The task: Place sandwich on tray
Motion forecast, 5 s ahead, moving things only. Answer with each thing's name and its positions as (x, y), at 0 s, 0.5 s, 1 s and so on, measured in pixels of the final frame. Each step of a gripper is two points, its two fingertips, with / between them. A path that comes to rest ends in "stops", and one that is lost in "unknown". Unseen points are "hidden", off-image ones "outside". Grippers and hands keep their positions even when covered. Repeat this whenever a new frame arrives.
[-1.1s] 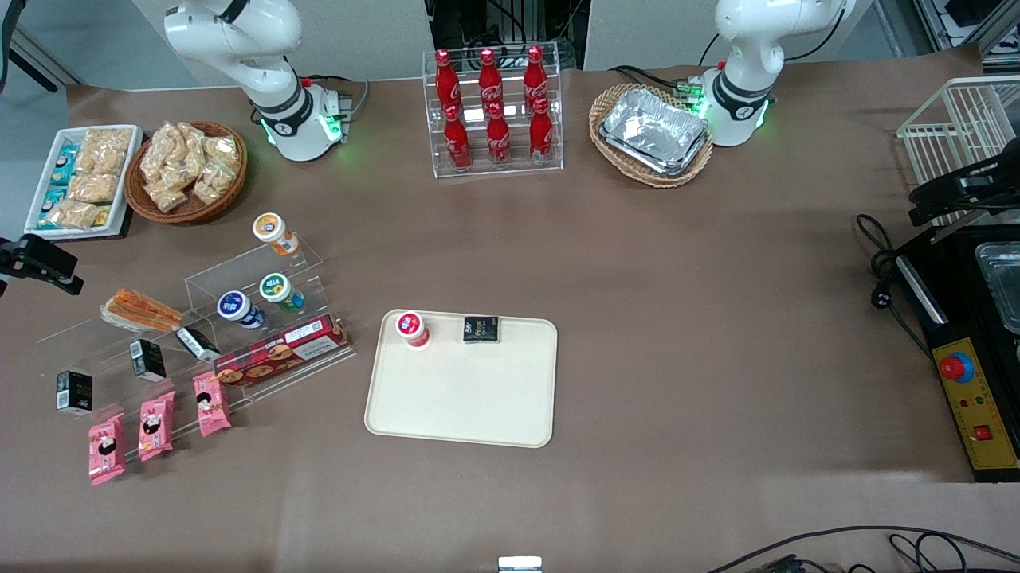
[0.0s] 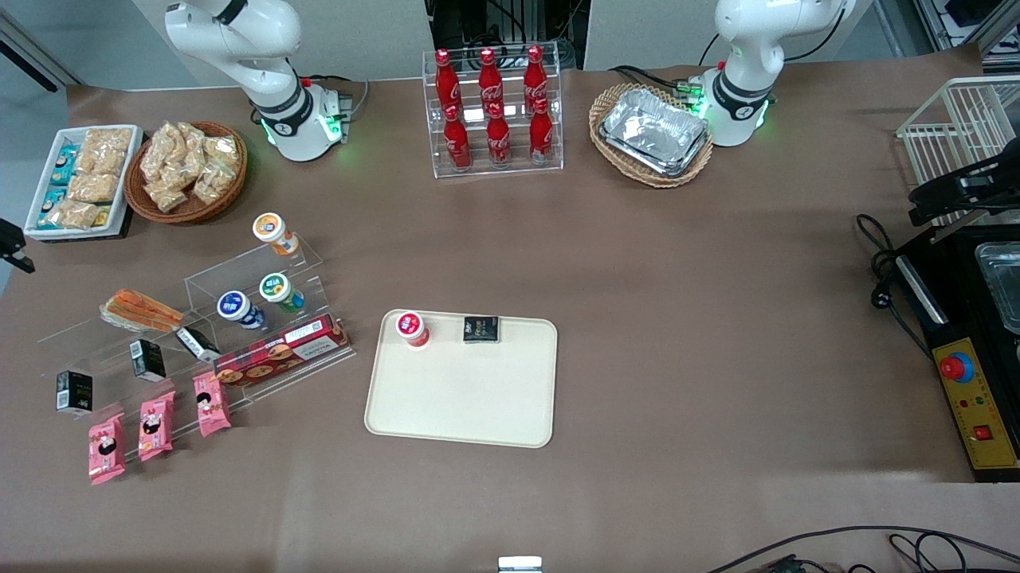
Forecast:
wrapped sandwich: (142, 310) (142, 310) (142, 310) (142, 310) (142, 310) (142, 310) (142, 310) (142, 315) (133, 325) (122, 337) (198, 351)
left gripper: (32, 269)/(0, 299) (49, 272)/(15, 317) (65, 275)/(31, 332) (83, 283)/(52, 339) (101, 291)/(73, 346) (119, 289)/(94, 339) (131, 288)/(106, 336) (131, 296)/(116, 330) (119, 306)/(106, 335) (103, 316)/(89, 344) (185, 332)/(172, 359)

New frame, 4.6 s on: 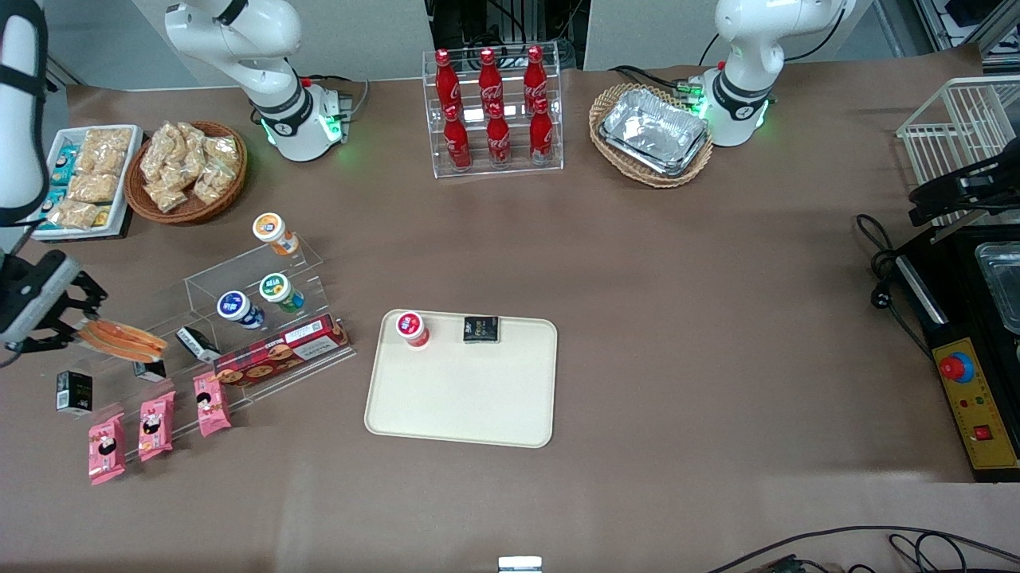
wrapped sandwich: (120, 339) (217, 353) (314, 368) (395, 381) (417, 391) (439, 401) (457, 409) stops
left gripper: (100, 318)/(86, 345) (205, 335)/(192, 362) (310, 351)/(298, 379) (397, 367)/(387, 394) (422, 376)/(414, 403) (447, 386)/(441, 412) (466, 392)/(460, 419) (450, 373)/(436, 411) (434, 354)/(412, 403) (387, 331)/(353, 380) (286, 301)/(233, 331)

